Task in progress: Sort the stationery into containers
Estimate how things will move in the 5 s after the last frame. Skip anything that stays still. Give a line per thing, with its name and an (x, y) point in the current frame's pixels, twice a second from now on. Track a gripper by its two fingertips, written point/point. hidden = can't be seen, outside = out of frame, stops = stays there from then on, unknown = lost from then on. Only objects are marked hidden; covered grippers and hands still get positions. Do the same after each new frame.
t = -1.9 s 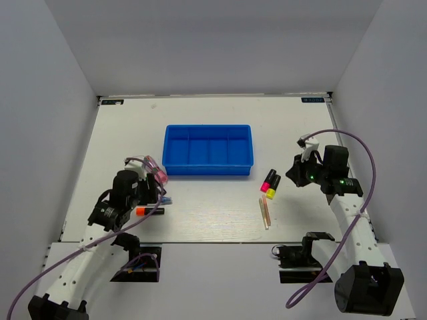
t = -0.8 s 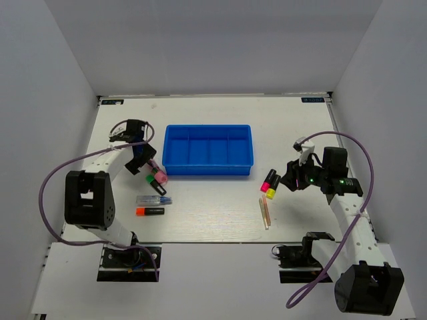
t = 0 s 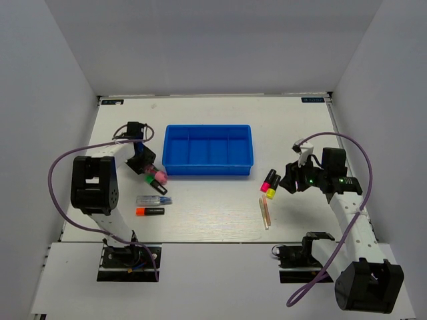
clear tube with pink cap: (155, 171) (160, 163) (170, 152) (178, 146) (180, 150) stops
green highlighter: (156, 185) (154, 186) (154, 187) (153, 187) (153, 187) (153, 187) (153, 187) (153, 187) (153, 188) (146, 173) (181, 145)
robot's left gripper: (142, 171)/(150, 163) (130, 129)/(139, 121) (179, 122)/(189, 119) (174, 134)/(186, 135) (172, 133)/(186, 134) (143, 165)/(156, 157) (143, 192)/(148, 184) (147, 190)/(151, 182) (145, 192)/(149, 185) (139, 181)/(142, 177) (172, 138)/(177, 135)
robot's right gripper: (279, 183)/(289, 177) (278, 184)/(287, 179) (281, 182)/(282, 182) (280, 183)/(283, 181) (278, 185)/(284, 180) (280, 185)/(281, 185) (280, 185)/(281, 185) (281, 185)/(282, 185) (281, 185)/(282, 185) (276, 188)/(288, 181) (280, 186)/(283, 184)

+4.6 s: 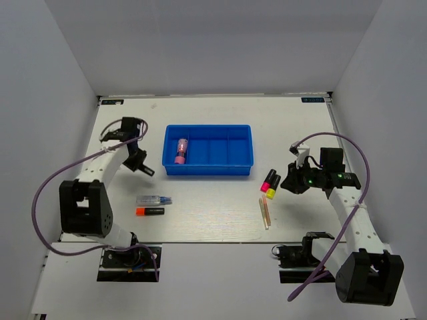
green highlighter: (143, 168) (188, 141) (199, 144) (200, 152) stops
yellow highlighter: (274, 187) (274, 187) (274, 187) (274, 187) (274, 187) (274, 187) (275, 187) (278, 186) (275, 171) (231, 129) (204, 137)
robot's left gripper: (136, 168)/(140, 163) (185, 132)/(191, 130) (199, 138)/(205, 137) (195, 144)/(207, 146) (165, 158)/(183, 156) (140, 197)/(160, 192) (138, 205)/(157, 200) (138, 208)/(157, 202) (138, 209)/(157, 203) (140, 209)/(158, 202) (141, 207)/(159, 200)
robot's right gripper: (281, 185)/(282, 184) (280, 185)/(282, 184) (278, 187)/(285, 182) (282, 185)/(282, 185) (280, 178)/(286, 178) (271, 184)/(278, 183) (272, 183)/(280, 182) (275, 182)/(280, 181) (272, 166)/(277, 165) (223, 125)/(227, 124) (196, 134)/(200, 133)

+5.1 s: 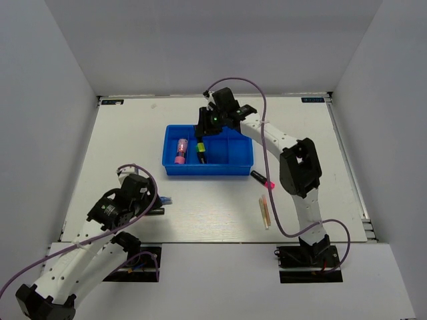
yellow highlighter: (199, 139) (201, 145) (194, 152) (193, 153) (193, 153) (193, 153) (193, 153) (193, 153) (193, 153) (193, 153) hidden
orange highlighter: (150, 211) (150, 211) (150, 211) (150, 211) (150, 211) (150, 211) (149, 211) (161, 199) (203, 144) (199, 149) (197, 153)
robot's left gripper: (141, 207)/(159, 200) (146, 209)/(155, 203) (143, 215)/(154, 204) (144, 214)/(149, 204) (147, 216)/(151, 206) (148, 216)/(151, 208) (148, 217)/(151, 211) (156, 199)/(162, 195) (201, 142)/(207, 141) (197, 145)/(203, 146) (192, 149)/(205, 150)
robot's right gripper: (196, 135)/(200, 135) (197, 142)/(201, 141) (196, 137)/(202, 136) (222, 149)/(225, 147) (245, 158)/(248, 156) (253, 157)/(257, 155) (259, 154)/(263, 152) (263, 159)/(263, 158) (265, 168)/(268, 166) (268, 169)/(274, 166) (267, 171)/(276, 166)

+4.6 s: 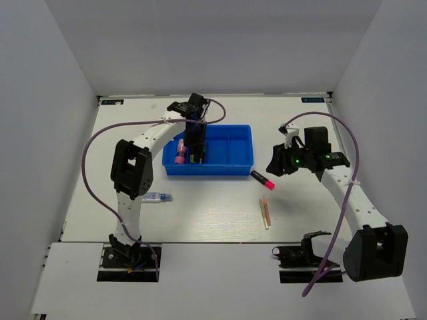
pink highlighter: (263, 180) (263, 180) (263, 180) (263, 180) (262, 178) (257, 158) (205, 134) (200, 136) (202, 145) (206, 148) (206, 148)
robot's left gripper: (196, 150)/(202, 150) (192, 149)/(205, 150) (170, 171)/(186, 172) (156, 192)/(173, 194) (154, 196)/(171, 197) (154, 197)/(171, 198) (152, 200)/(169, 200) (146, 205)/(163, 200) (145, 206)/(160, 195) (149, 205)/(157, 193) (148, 204)/(152, 190)
robot's right gripper: (267, 169)/(275, 165) (267, 174)/(276, 168) (266, 190)/(272, 180) (261, 187)/(266, 178) (268, 188)/(270, 184) (258, 163)/(259, 158) (202, 136)/(206, 135) (200, 138)/(205, 138) (196, 148)/(203, 148) (202, 146)/(202, 146) (233, 150)/(233, 150)

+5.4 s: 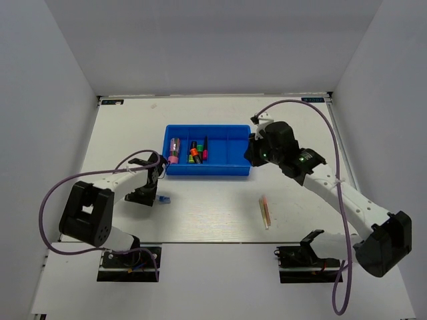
clear bottle with blue tip: (153, 197) (159, 181) (192, 146) (216, 141) (218, 149) (222, 151) stops
thin orange pen: (267, 210) (267, 210) (267, 210) (267, 210) (267, 210) (267, 210) (267, 210) (267, 210) (269, 209) (270, 203) (255, 157)
robot's left gripper: (147, 204)/(149, 195) (146, 198)/(150, 191) (195, 133)/(202, 131) (215, 139)/(221, 138) (216, 144)/(223, 144) (219, 140)/(220, 140) (194, 177)/(209, 182) (172, 205)/(187, 209) (170, 210)/(185, 213) (170, 212)/(184, 214) (171, 214)/(185, 217)
robot's right gripper: (245, 155)/(245, 155) (254, 166)/(258, 164) (261, 178)/(267, 172) (265, 179)/(272, 173) (264, 180)/(276, 171) (269, 178)/(270, 177) (266, 198)/(268, 197) (264, 204)/(267, 203) (265, 204)/(268, 202) (268, 199)/(268, 199) (253, 155)/(253, 155)

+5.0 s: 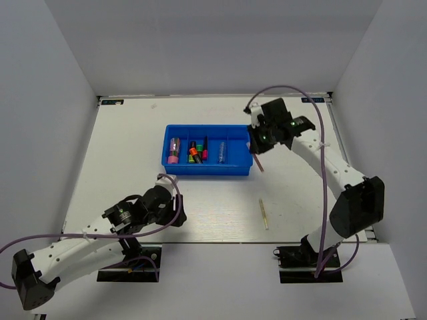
thin orange pen: (256, 157) (238, 143) (237, 149) (237, 150) (237, 150) (237, 150) (237, 150) (237, 150) (237, 150) hidden (237, 150)
thin yellow pen: (264, 214) (264, 214) (264, 214) (264, 214) (264, 214) (265, 213) (263, 214) (249, 219) (239, 220) (239, 184) (243, 145)
robot's left gripper: (171, 214)/(186, 217) (177, 215)/(191, 219) (190, 209)/(203, 213) (240, 194)/(246, 196) (252, 195)/(265, 195) (256, 203)/(266, 202) (254, 208)/(262, 208) (245, 216)/(248, 216) (239, 217)/(240, 217) (240, 176)/(241, 176) (241, 136)/(242, 136)
robot's right gripper: (252, 151)/(252, 151) (235, 135)/(235, 135) (234, 136)/(240, 135) (277, 147)/(277, 147) (298, 170)/(300, 169) (298, 173)/(300, 173) (300, 172)/(302, 172) (301, 170)/(303, 170) (297, 171)/(305, 171) (293, 176)/(293, 176) (292, 177)/(292, 177)

